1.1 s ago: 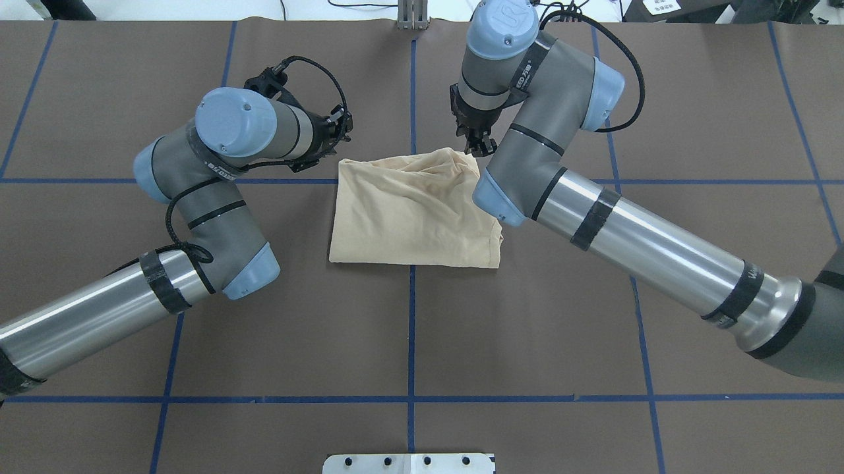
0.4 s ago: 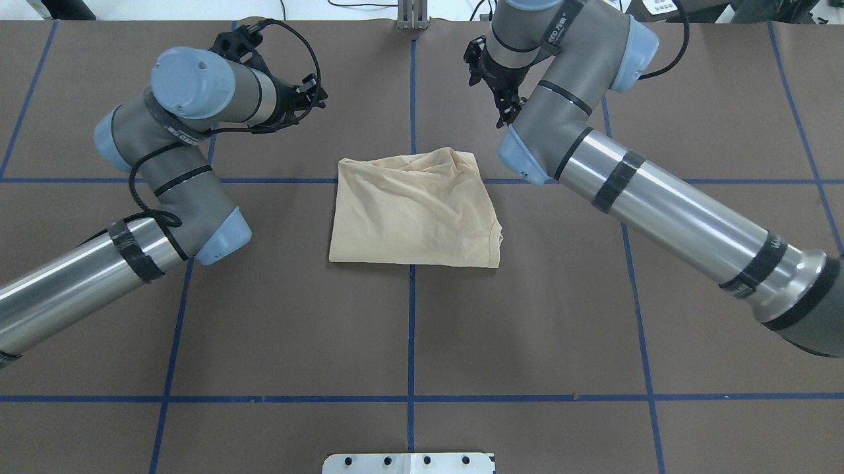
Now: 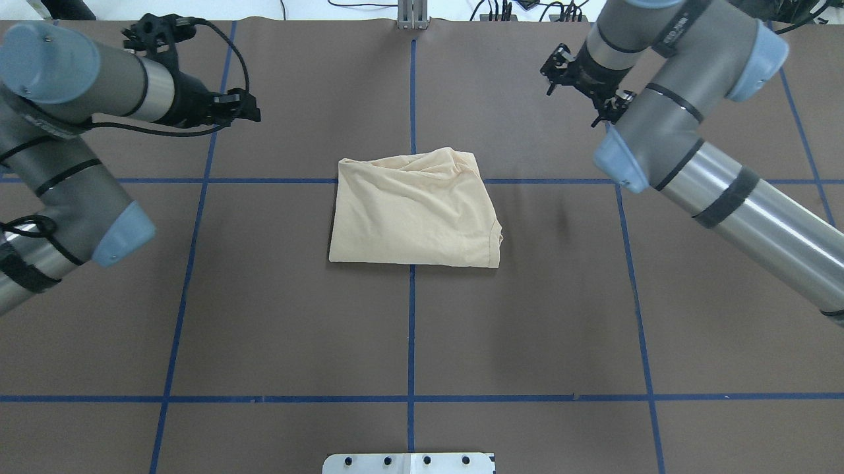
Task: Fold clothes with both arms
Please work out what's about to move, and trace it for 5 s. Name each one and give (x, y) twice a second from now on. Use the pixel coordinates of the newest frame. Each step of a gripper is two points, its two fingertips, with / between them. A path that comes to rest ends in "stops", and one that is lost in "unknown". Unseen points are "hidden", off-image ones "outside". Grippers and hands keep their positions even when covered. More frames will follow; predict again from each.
robot's left gripper: (233, 120)/(260, 115) (68, 112)/(97, 121) outside outside outside outside outside outside outside stops
robot's right gripper: (551, 94)/(591, 123) (708, 107)/(760, 122) outside outside outside outside outside outside outside outside outside

